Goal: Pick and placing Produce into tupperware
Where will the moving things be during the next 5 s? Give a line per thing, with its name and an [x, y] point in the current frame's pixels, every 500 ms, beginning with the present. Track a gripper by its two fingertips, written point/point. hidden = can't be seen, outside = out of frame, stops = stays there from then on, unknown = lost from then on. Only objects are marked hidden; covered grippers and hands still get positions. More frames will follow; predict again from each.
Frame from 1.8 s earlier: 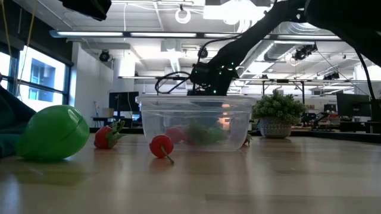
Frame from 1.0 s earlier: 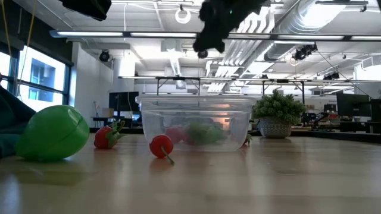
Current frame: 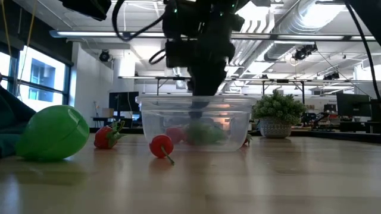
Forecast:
small dark berry: [195, 114] [187, 126] [180, 136] stops
robot's right gripper: [196, 115]/[194, 118] [186, 119]/[185, 122] [182, 118]/[182, 121] [178, 67]/[177, 71] [192, 75]/[193, 78] [209, 108]/[208, 111] [216, 124]/[215, 125] [209, 130]/[208, 131] [205, 132]/[203, 133] [204, 132]/[202, 133] [201, 132]/[199, 133]

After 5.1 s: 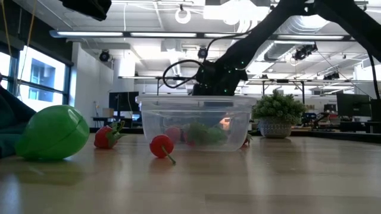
dark purple berry: hidden hidden hidden hidden hidden hidden hidden [186, 108] [185, 123] [183, 126] [185, 127]
robot's right gripper: [202, 133]/[199, 134] [202, 133]/[200, 134] [200, 136]/[198, 137] [200, 135]/[199, 136] [202, 125]/[202, 127] [197, 74]/[197, 77] [188, 64]/[188, 68] [180, 110]/[181, 114] [180, 125]/[181, 128] [176, 122]/[176, 126] [172, 115]/[171, 118]

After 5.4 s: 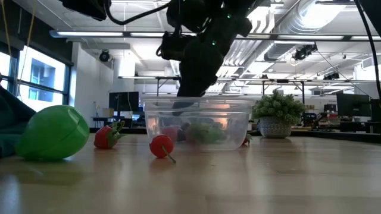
clear plastic tupperware: [197, 123] [197, 123] [204, 123] stops
strawberry with green leaves: [196, 134] [196, 134] [204, 135] stops
robot's right gripper: [174, 113]/[174, 115] [186, 116]/[183, 118] [198, 114]/[188, 117] [176, 79]/[170, 83] [176, 27]/[170, 32] [192, 70]/[183, 71] [200, 94]/[192, 97] [192, 98]/[193, 104] [178, 94]/[189, 104] [184, 103]/[198, 111] [184, 104]/[198, 111]

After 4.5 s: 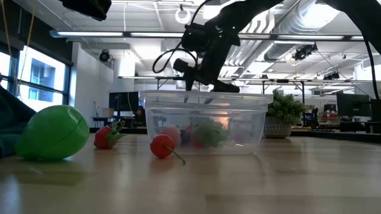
robot's right gripper: [184, 104]/[199, 111] [184, 104]/[198, 111] [174, 99]/[188, 107] [172, 85]/[186, 91] [180, 106]/[195, 108] [177, 113]/[193, 116] [176, 116]/[198, 119] [174, 126]/[199, 129] [173, 134]/[198, 137] stops

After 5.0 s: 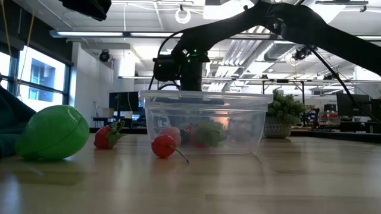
light green lime: hidden hidden hidden hidden hidden [191, 83] [184, 50] [203, 40] [201, 88] [195, 103] [189, 118]
robot's right gripper: [175, 134]/[199, 137] [176, 134]/[197, 136] [177, 135]/[195, 136] [177, 135]/[194, 136] [175, 119]/[192, 121] [181, 85]/[197, 87] [171, 48]/[189, 59] [193, 42]/[209, 54] [189, 91]/[206, 100] [177, 110]/[195, 120] [175, 109]/[195, 120]

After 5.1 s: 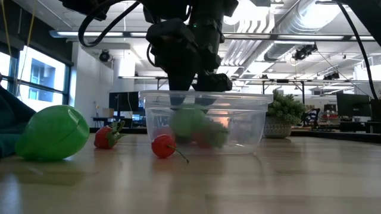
light green lime: [188, 121] [196, 131] stops
strawberry with green leaves: [208, 136] [226, 137] stops
robot's right gripper: [176, 109]/[196, 121] [178, 58]/[197, 76] [185, 69]/[204, 80] [183, 108]/[204, 116] [188, 124]/[208, 128] [186, 133]/[206, 137] [185, 136]/[205, 139] [186, 137]/[205, 139] [188, 139]/[203, 141] [191, 141]/[201, 143] [192, 142]/[200, 143]

